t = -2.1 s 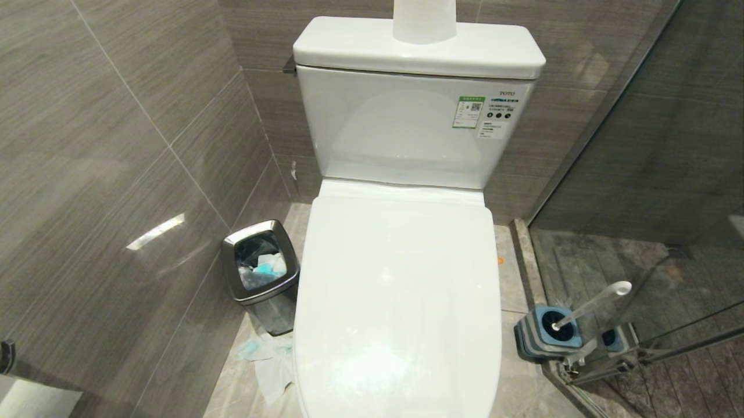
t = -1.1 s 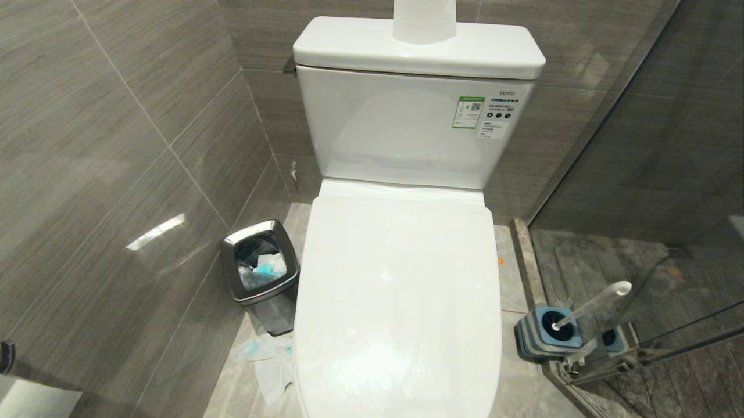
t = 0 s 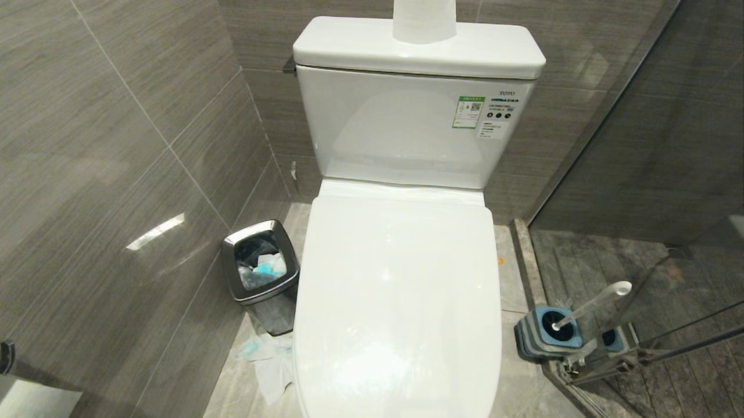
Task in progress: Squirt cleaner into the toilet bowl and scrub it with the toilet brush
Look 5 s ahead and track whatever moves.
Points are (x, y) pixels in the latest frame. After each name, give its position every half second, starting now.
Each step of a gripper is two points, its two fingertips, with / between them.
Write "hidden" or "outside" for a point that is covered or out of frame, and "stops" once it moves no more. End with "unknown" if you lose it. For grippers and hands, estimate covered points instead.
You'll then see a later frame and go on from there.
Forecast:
black gripper with white-wrapped fingers: outside (88, 333)/(90, 342) (142, 385)/(143, 393) (188, 381)/(189, 389) (219, 371)/(220, 379) (251, 361)/(251, 369) (257, 355)/(257, 364) (262, 359)/(262, 367) (274, 349)/(273, 358) (283, 340)/(281, 349) (287, 338)/(283, 351)

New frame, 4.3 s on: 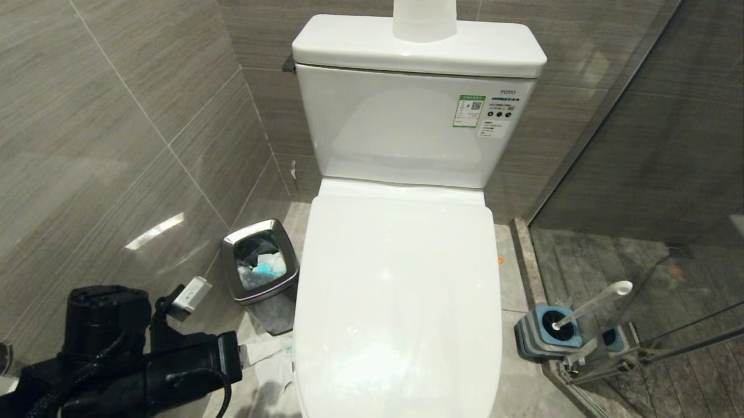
black gripper with white-wrapped fingers: (281, 340)/(280, 348) (285, 339)/(282, 350) (289, 338)/(284, 352) (294, 340)/(287, 359) (301, 353)/(291, 381) (307, 365)/(294, 393) (312, 373)/(298, 402) (318, 381)/(303, 409) (325, 389)/(308, 415) (330, 394)/(312, 417) (333, 405)/(314, 417)

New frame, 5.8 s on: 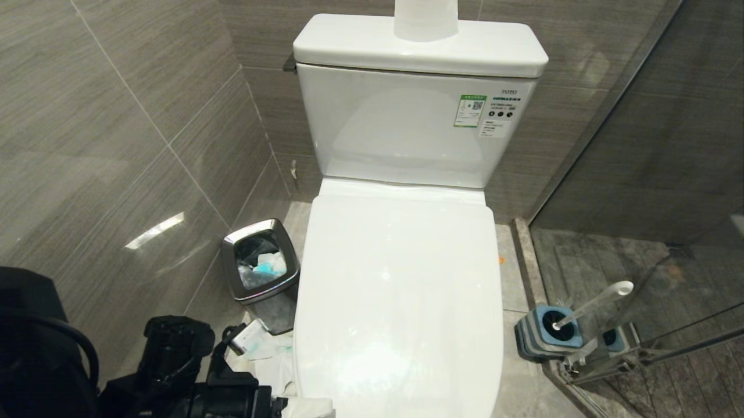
black gripper with white-wrapped fingers: (332, 405)/(315, 417) (330, 396)/(314, 417) (332, 417)/(314, 417) (333, 417)/(316, 417) (336, 413)/(319, 417) (339, 409)/(322, 417) (342, 402)/(326, 417) (347, 375)/(330, 403) (346, 347)/(330, 384) (338, 341)/(324, 380) (337, 330)/(325, 372)

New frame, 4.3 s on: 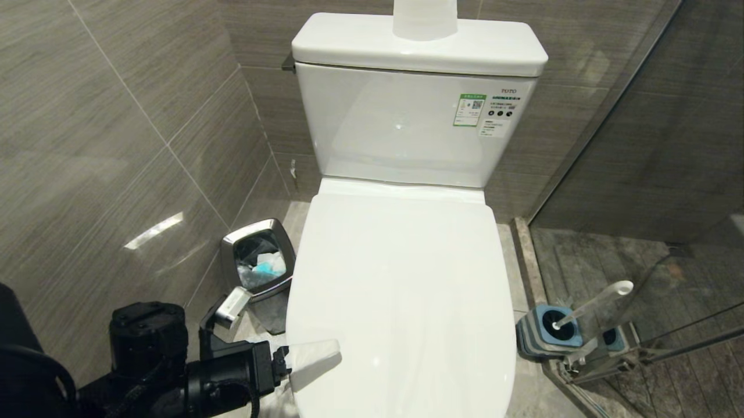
white toilet lid: (401, 315) (402, 314) (403, 314) (404, 312) (405, 311) (407, 309) (408, 304) (410, 294) (412, 284) (415, 267) (417, 227)
white toilet seat ring: hidden hidden hidden hidden hidden (407, 322) (408, 318) (410, 309) (412, 299) (415, 282) (417, 244)
black gripper with white-wrapped fingers: (338, 345)/(324, 383) (337, 333)/(325, 374) (336, 322)/(325, 366) (332, 308)/(323, 355) (328, 302)/(322, 351) (323, 255)/(322, 312) (319, 245)/(321, 303) (314, 232)/(319, 290) (309, 219)/(318, 277) (304, 201)/(316, 259) (301, 172)/(316, 232)

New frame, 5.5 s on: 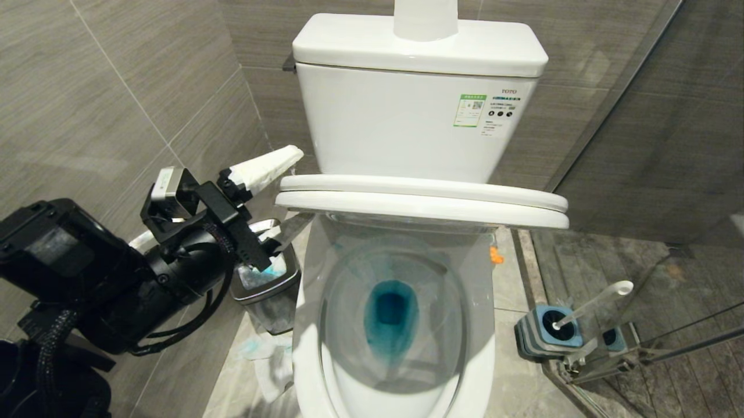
white toilet lid: (422, 194) (424, 165) (425, 146) (425, 145) (425, 130) (425, 108) (424, 96) (424, 90) (423, 84) stops
white toilet seat ring: (422, 211) (424, 180) (425, 158) (425, 156) (425, 141) (425, 119) (424, 105) (423, 97) (421, 90) stops
black gripper with white-wrapped fingers: (300, 151)/(315, 212) (297, 129)/(316, 193) (294, 113)/(315, 179) (294, 112)/(315, 178) (293, 99)/(315, 167) (291, 80)/(314, 152) (287, 64)/(315, 145) (293, 58)/(321, 144) (303, 54)/(333, 128) (321, 59)/(349, 127) (331, 59)/(355, 126)

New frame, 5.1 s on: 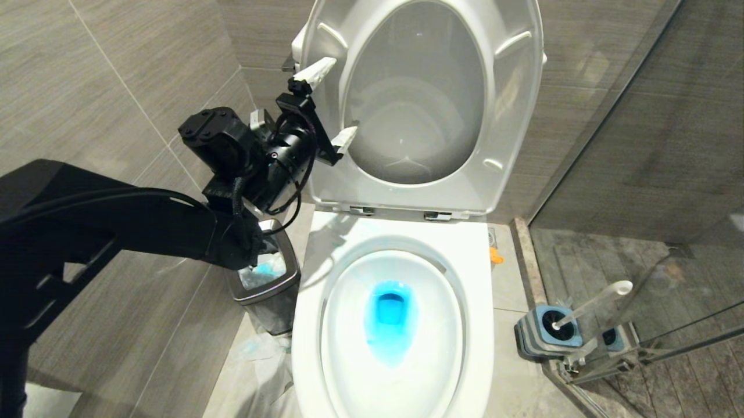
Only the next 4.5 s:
black gripper with white-wrapped fingers: (334, 59)/(357, 125) (343, 63)/(362, 124) (348, 65)/(364, 121) (348, 65)/(365, 119) (348, 66)/(365, 117) (340, 46)/(359, 105) (325, 26)/(347, 98) (297, 4)/(312, 85) (269, 0)/(263, 52) (220, 0)/(213, 9)

